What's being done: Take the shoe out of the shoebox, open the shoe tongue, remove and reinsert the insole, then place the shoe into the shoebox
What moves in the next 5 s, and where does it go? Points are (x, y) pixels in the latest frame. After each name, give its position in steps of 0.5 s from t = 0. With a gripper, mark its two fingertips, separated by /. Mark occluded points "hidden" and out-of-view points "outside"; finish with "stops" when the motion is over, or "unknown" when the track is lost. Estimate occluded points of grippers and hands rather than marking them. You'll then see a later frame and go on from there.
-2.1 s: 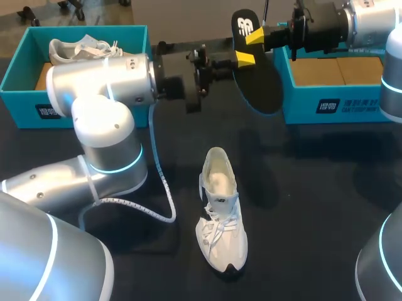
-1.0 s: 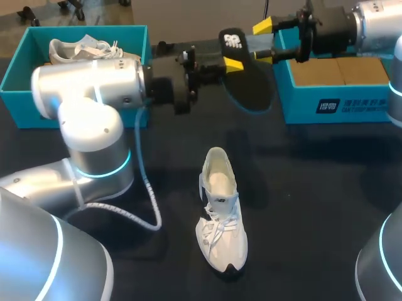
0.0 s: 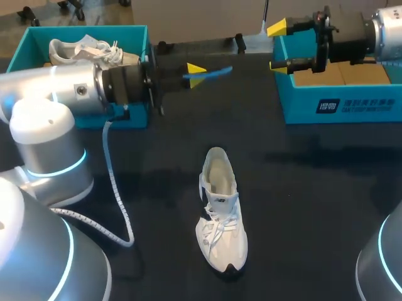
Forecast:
black and blue insole: (207, 74) (207, 71) (206, 68) (206, 68) (213, 74) (217, 80) (219, 83) (221, 85) stops
robot's left gripper: (206, 72)/(206, 75) (202, 67)/(202, 69) (207, 70)/(207, 71) (206, 68)/(206, 68) (211, 64)/(211, 64) (215, 68)/(215, 67) (220, 73)/(220, 72) stops
robot's right gripper: (267, 36)/(270, 65) (267, 36)/(270, 65) (267, 36)/(270, 65) (267, 36)/(270, 65) (267, 36)/(270, 65) (266, 40)/(271, 66) (254, 27)/(271, 50) (225, 20)/(256, 36) (192, 31)/(233, 37) (175, 48)/(219, 46) (189, 44)/(233, 48)

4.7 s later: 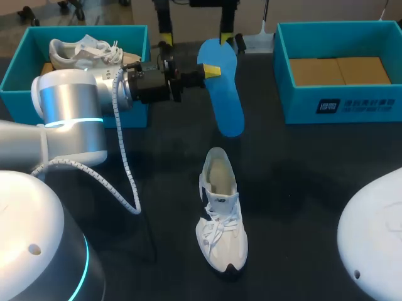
black and blue insole: (222, 86) (222, 86) (222, 86) (222, 86) (222, 86) (220, 83) (210, 70) (203, 63) (196, 56) (194, 56) (195, 60)
robot's left gripper: (220, 73)/(220, 72) (220, 73)/(220, 72) (220, 73)/(220, 72) (220, 73)/(220, 72) (220, 73)/(220, 72) (219, 73)/(219, 71) (209, 61)/(210, 60) (201, 59)/(201, 59) (194, 59)/(194, 61) (196, 63)/(196, 64) (194, 65)/(194, 67)
robot's right gripper: (173, 44)/(217, 43) (200, 41)/(243, 49) (222, 48)/(259, 63) (235, 48)/(262, 73) (245, 49)/(258, 78) (253, 54)/(255, 84) (255, 57)/(254, 87) stops

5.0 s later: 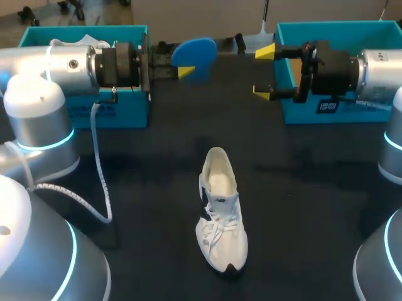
black and blue insole: (195, 60) (199, 65) (198, 65) (208, 67) (211, 68) (212, 69) (213, 70) stops
robot's left gripper: (194, 65)/(194, 67) (199, 65)/(199, 67) (198, 63)/(197, 65) (207, 64)/(207, 66) (210, 65)/(210, 67) (210, 65)/(210, 67) (213, 66)/(213, 68) stops
robot's right gripper: (255, 57)/(253, 88) (255, 57)/(253, 88) (255, 57)/(253, 87) (255, 57)/(253, 88) (239, 66)/(239, 96) (229, 65)/(231, 95) (218, 68)/(221, 94) (215, 75)/(218, 88) (214, 76)/(216, 86) stops

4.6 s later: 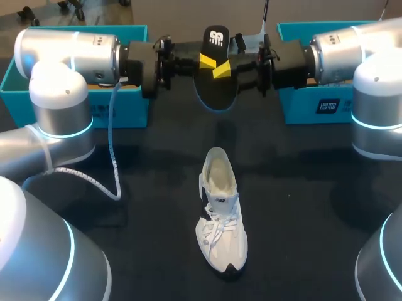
black and blue insole: (216, 70) (216, 70) (216, 70) (217, 69) (222, 68) (226, 67) (231, 69) (228, 74) (224, 79) (227, 85) (227, 92)
robot's left gripper: (215, 66)/(215, 68) (215, 66)/(215, 68) (215, 66)/(215, 68) (215, 66)/(215, 68) (204, 63)/(197, 87) (197, 58)/(187, 90) (177, 73)/(165, 109) (180, 81)/(166, 117) (181, 85)/(169, 120) (181, 123)/(174, 153) (182, 138)/(176, 167)
robot's right gripper: (213, 76)/(215, 86) (213, 77)/(215, 85) (213, 78)/(214, 85) (213, 80)/(214, 81) (220, 79)/(221, 80) (223, 79)/(224, 80) (229, 87)/(229, 87) (225, 93)/(225, 93) (221, 99)/(221, 99) (227, 108)/(227, 108) (227, 114)/(227, 114)

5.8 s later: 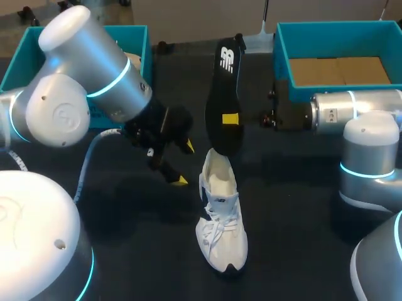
black and blue insole: (224, 99) (224, 101) (223, 103) (223, 107) (222, 111) (222, 116) (221, 120) (218, 123) (218, 129) (218, 140) (219, 149)
robot's left gripper: (190, 154)/(184, 182) (189, 161)/(186, 189) (190, 160)/(188, 188) (193, 161)/(191, 189) (195, 162)/(193, 190) stops
robot's right gripper: (223, 120)/(223, 120) (223, 124)/(223, 124) (220, 127)/(220, 127) (221, 129)/(221, 129) (220, 133)/(220, 133) (221, 138)/(221, 137) (217, 141)/(217, 141) (217, 145)/(217, 145) (217, 151)/(217, 150) (217, 161)/(217, 161) (217, 172)/(217, 171)

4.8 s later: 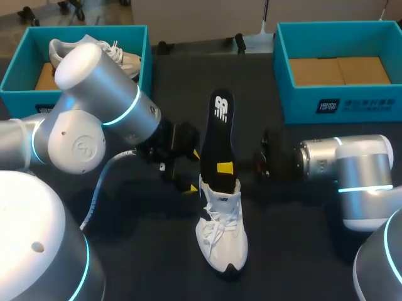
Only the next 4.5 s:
black and blue insole: (219, 147) (218, 152) (218, 156) (215, 156) (214, 153) (216, 153) (216, 153) (216, 155) (218, 163) (219, 176)
robot's right gripper: (217, 168)/(217, 168) (219, 176)/(218, 176) (217, 180)/(217, 179) (216, 181)/(214, 177) (215, 178)/(213, 173) (214, 176)/(212, 169) (210, 166)/(209, 160) (205, 157)/(205, 155) (207, 166)/(207, 165) (209, 182)/(209, 182)

